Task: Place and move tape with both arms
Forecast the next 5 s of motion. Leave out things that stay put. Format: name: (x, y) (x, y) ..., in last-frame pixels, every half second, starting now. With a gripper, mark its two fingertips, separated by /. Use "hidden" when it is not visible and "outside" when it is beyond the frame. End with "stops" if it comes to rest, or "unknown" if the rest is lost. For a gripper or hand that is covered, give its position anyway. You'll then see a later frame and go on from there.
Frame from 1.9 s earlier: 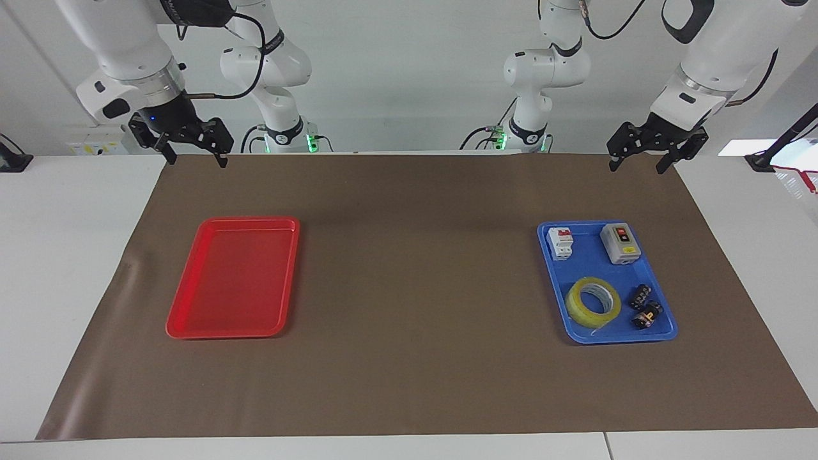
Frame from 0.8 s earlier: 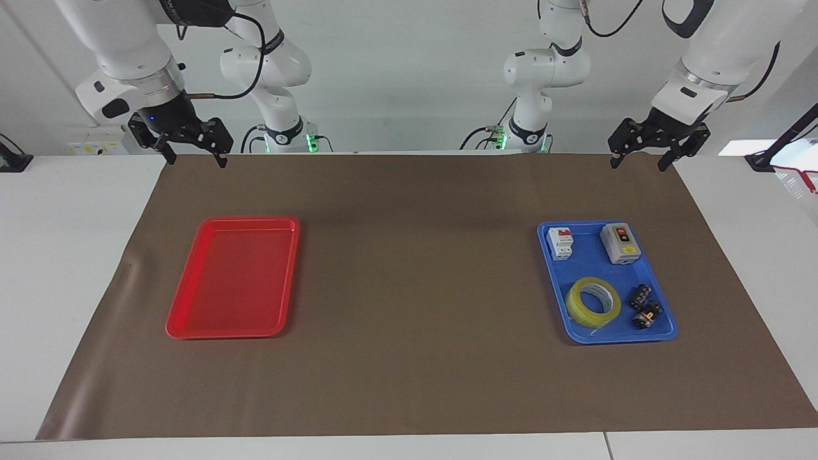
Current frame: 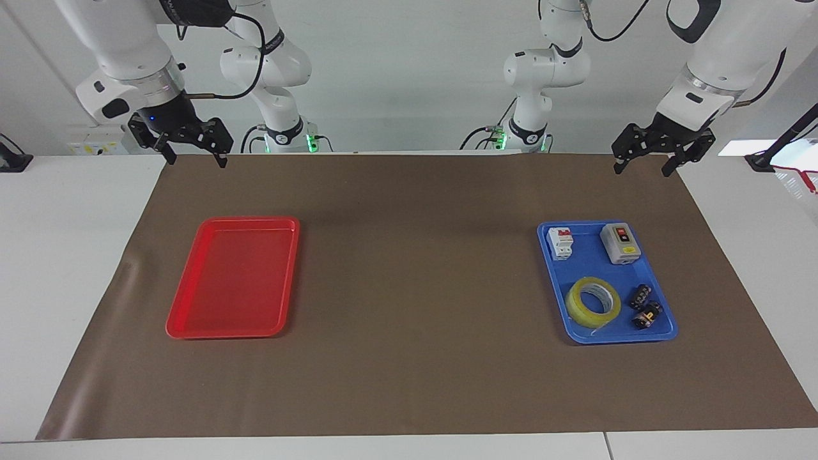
yellow tape roll: (593, 302) (593, 302) (593, 302) (593, 302) (593, 302) (593, 302) (594, 303) (595, 294) (568, 269) (477, 269) (425, 271)
robot's left gripper: (621, 170)/(665, 172) (619, 184)/(663, 187) (612, 251)/(654, 252) (606, 284)/(644, 284) (597, 295)/(632, 294) (598, 303)/(633, 300) (603, 305)/(621, 303) (616, 296)/(624, 296) (588, 269)/(596, 269) (489, 268)/(497, 267) (436, 269)/(443, 267)

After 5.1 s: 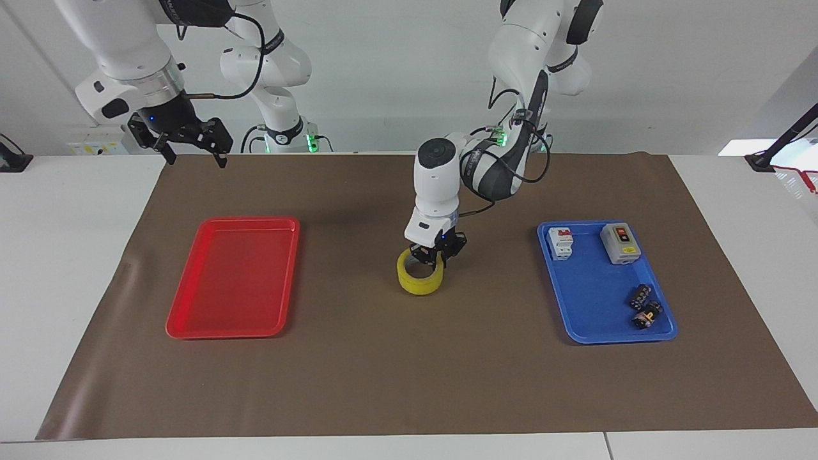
yellow tape roll: (419, 271) (418, 270) (418, 270) (418, 270) (418, 270) (418, 270) (418, 270) (418, 270) (419, 262) (406, 254) (337, 252)
robot's left gripper: (434, 269)/(441, 267) (432, 268)/(440, 266) (428, 270)/(453, 263) (483, 263)/(519, 253) (553, 224)/(592, 221) (586, 195)/(627, 194) (607, 184)/(649, 182) (612, 184)/(654, 183) stops
robot's right gripper: (174, 160)/(221, 164) (174, 161)/(221, 164) (174, 161)/(221, 164) (196, 169)/(244, 169) (302, 204)/(346, 197) (374, 245)/(411, 236) (390, 275)/(424, 267) (389, 276)/(418, 268) (399, 272)/(407, 270) (391, 265)/(399, 263) (313, 256)/(323, 255)

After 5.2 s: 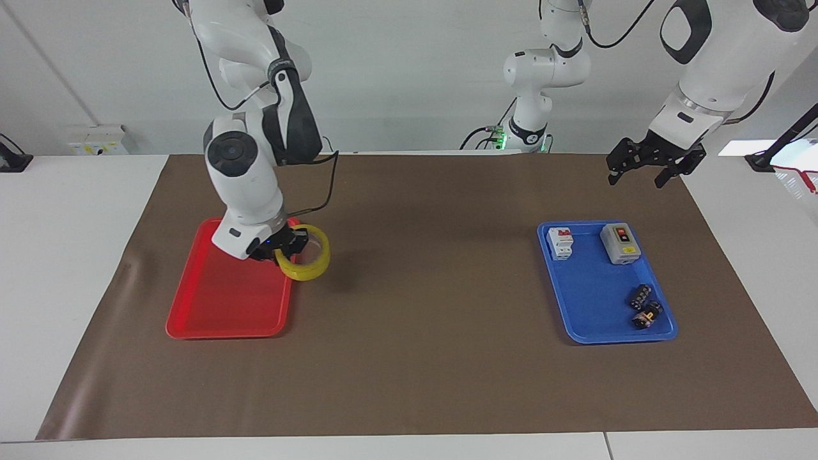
yellow tape roll: (302, 252) (245, 264) stops
robot's right gripper: (276, 263)/(286, 261) (224, 278)/(233, 275) (220, 278)/(228, 275) (219, 277)/(227, 274) (201, 281)/(236, 270) (202, 264)/(243, 262) (176, 203)/(222, 207) (159, 174)/(205, 181) (163, 168)/(208, 177) (175, 164)/(219, 172) (178, 158)/(223, 164)

